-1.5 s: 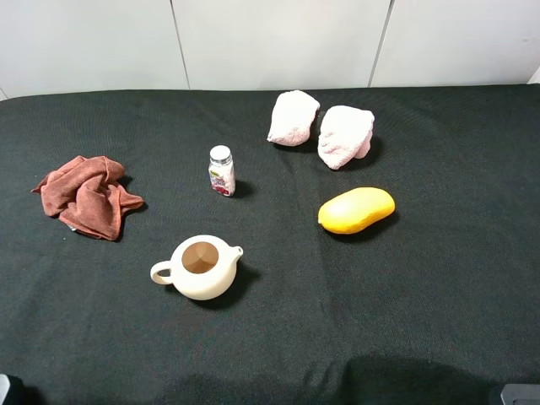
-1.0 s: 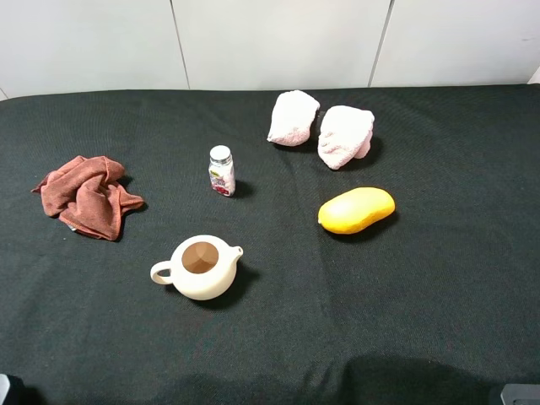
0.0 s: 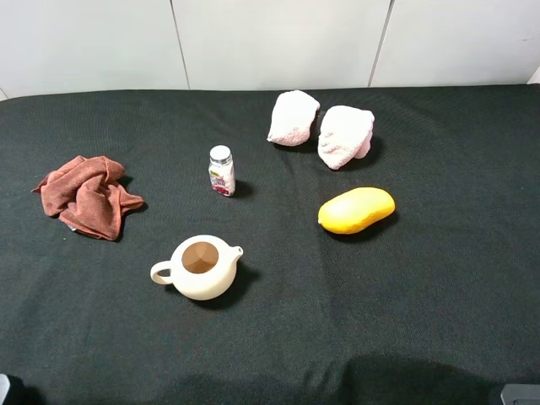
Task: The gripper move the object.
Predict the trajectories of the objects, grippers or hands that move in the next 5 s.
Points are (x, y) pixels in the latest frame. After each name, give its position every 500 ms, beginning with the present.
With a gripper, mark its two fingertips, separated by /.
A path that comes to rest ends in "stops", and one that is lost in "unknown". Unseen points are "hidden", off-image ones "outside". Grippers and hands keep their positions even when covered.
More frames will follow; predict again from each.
black robot gripper: outside outside outside outside (65, 168)/(69, 170) (92, 182)/(97, 184) (128, 207)/(133, 209) (156, 230)/(161, 232) (183, 250)/(188, 253) (197, 247)/(202, 248) (197, 256)/(202, 257)

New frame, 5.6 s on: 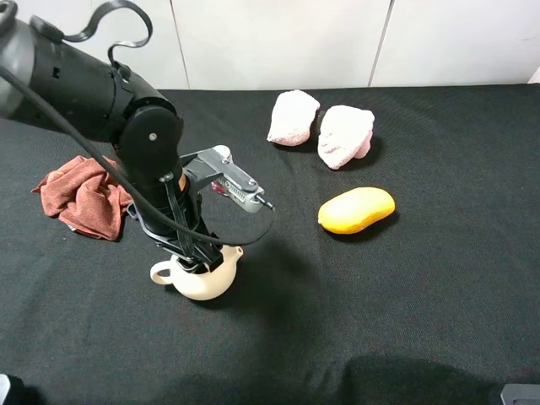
cream teapot: (200, 267) (200, 267) (200, 267) (200, 267) (198, 262) (198, 251) (205, 226) (222, 180) (218, 132) (194, 106) (172, 89)
black robot gripper: (196, 270)/(202, 272) (194, 268)/(202, 272) (192, 267)/(202, 272) (175, 254)/(207, 271) (178, 255)/(199, 264) (177, 244)/(199, 252) (182, 218)/(204, 226) (196, 171)/(218, 177) (189, 124)/(212, 128) (164, 98)/(186, 100) (142, 86)/(163, 87)

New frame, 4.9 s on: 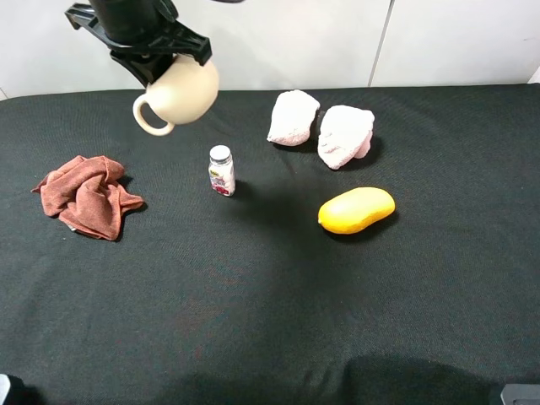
cream teapot: (179, 91) (150, 85) (141, 93) (156, 89) (197, 95) (209, 110) (215, 116) (216, 109) (216, 106) (218, 106) (218, 116)
black robot gripper: (148, 87)/(170, 89) (120, 82)/(141, 83) (114, 93)/(133, 93) (131, 89)/(148, 89) (174, 95)/(190, 95) (188, 110)/(203, 110) (194, 115)/(210, 115) (196, 108)/(210, 108) (197, 104)/(211, 105) (198, 103)/(213, 104) (199, 112)/(213, 113)

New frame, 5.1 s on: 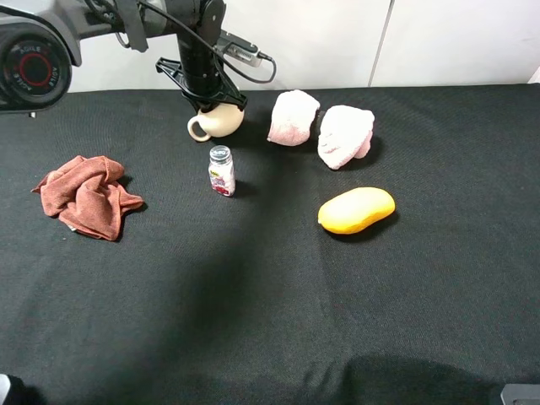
black robot gripper: (199, 114)/(213, 116) (200, 113)/(214, 115) (197, 111)/(219, 115) (193, 106)/(221, 112) (190, 102)/(224, 110) (189, 95)/(226, 105) (192, 84)/(231, 93) (199, 59)/(242, 68) (203, 30)/(251, 40) (186, 13)/(239, 24) (141, 29)/(197, 43)

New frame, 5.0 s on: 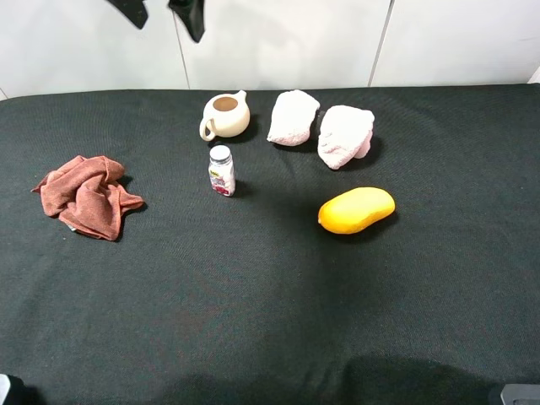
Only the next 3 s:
black robot gripper: (141, 29)/(197, 43) (98, 103)/(123, 110) (72, 147)/(78, 150) outside outside outside outside

